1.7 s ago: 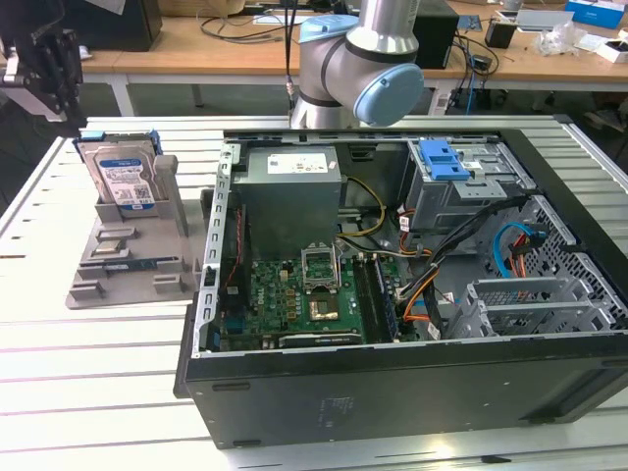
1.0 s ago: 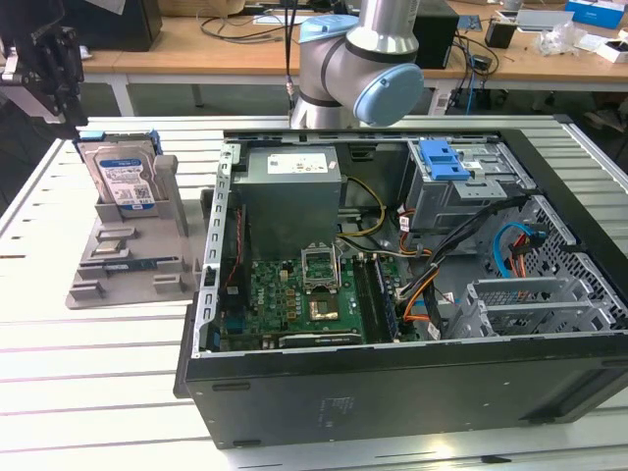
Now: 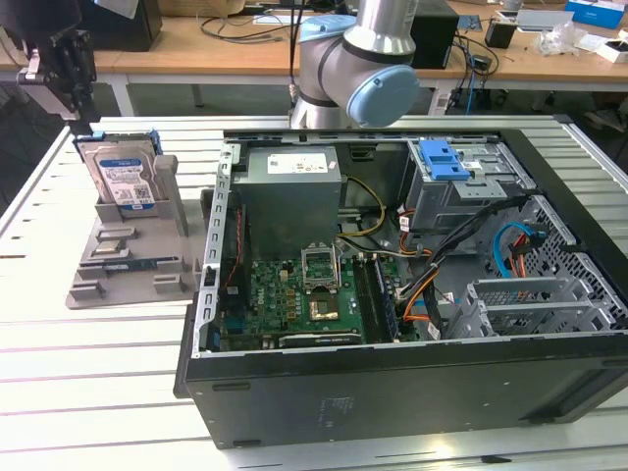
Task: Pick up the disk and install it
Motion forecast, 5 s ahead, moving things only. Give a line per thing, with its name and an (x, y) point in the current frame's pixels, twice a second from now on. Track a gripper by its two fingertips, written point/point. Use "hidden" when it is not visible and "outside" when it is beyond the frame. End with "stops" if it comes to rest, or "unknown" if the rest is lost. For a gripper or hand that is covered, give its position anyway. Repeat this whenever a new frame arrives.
black robot gripper: (82, 135)/(92, 123) (88, 136)/(97, 124) (90, 137)/(99, 125) (89, 137)/(98, 126) (88, 140)/(100, 123) (88, 142)/(101, 123) (90, 144)/(102, 125) (95, 157)/(106, 137) (98, 167)/(109, 147) (101, 170)/(109, 154) (102, 170)/(109, 158)

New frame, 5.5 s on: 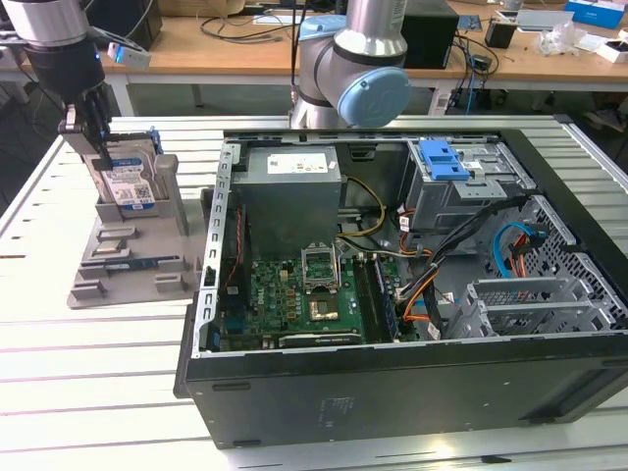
hard disk in blue caddy: (126, 176) (126, 176) (126, 176) (126, 176) (123, 168) (119, 157) (115, 141) (111, 126) (107, 114) (101, 98) (96, 81)
black robot gripper: (103, 170)/(108, 159) (103, 170)/(108, 159) (103, 170)/(108, 159) (103, 170)/(108, 159) (101, 162)/(105, 152) (96, 151)/(101, 140) (90, 134)/(95, 123) (83, 117)/(89, 107) (78, 105)/(84, 95) (72, 86)/(78, 77) (65, 67)/(72, 59)

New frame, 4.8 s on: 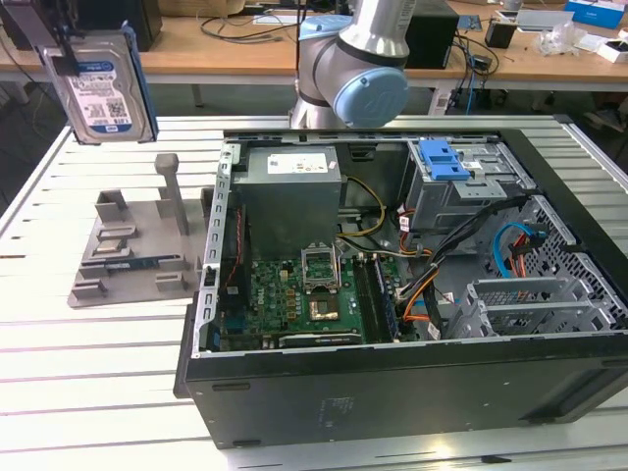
hard disk in blue caddy: (98, 87) (93, 71) (87, 55) (81, 37) (79, 27) (76, 19) (75, 13) (72, 9) (70, 6) (69, 3) hidden
black robot gripper: (68, 75)/(75, 66) (60, 56)/(68, 48) (52, 36)/(60, 28) (43, 12)/(52, 5) outside outside outside outside outside outside outside

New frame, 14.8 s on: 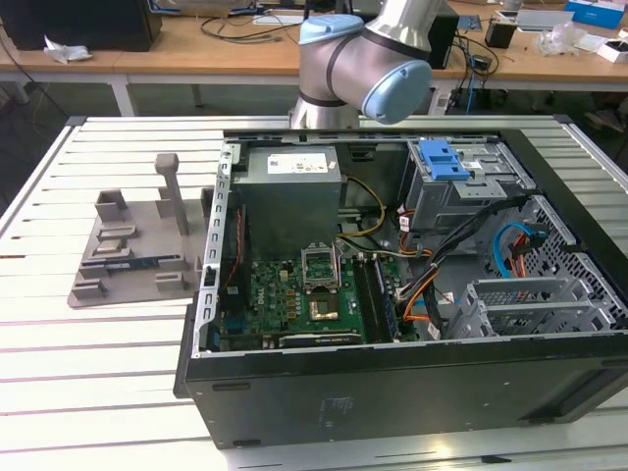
hard disk in blue caddy: (201, 4) (202, 5) (205, 5) (209, 6) (214, 6) (218, 6) (223, 7) (229, 8) (234, 10) (238, 11) (245, 13)

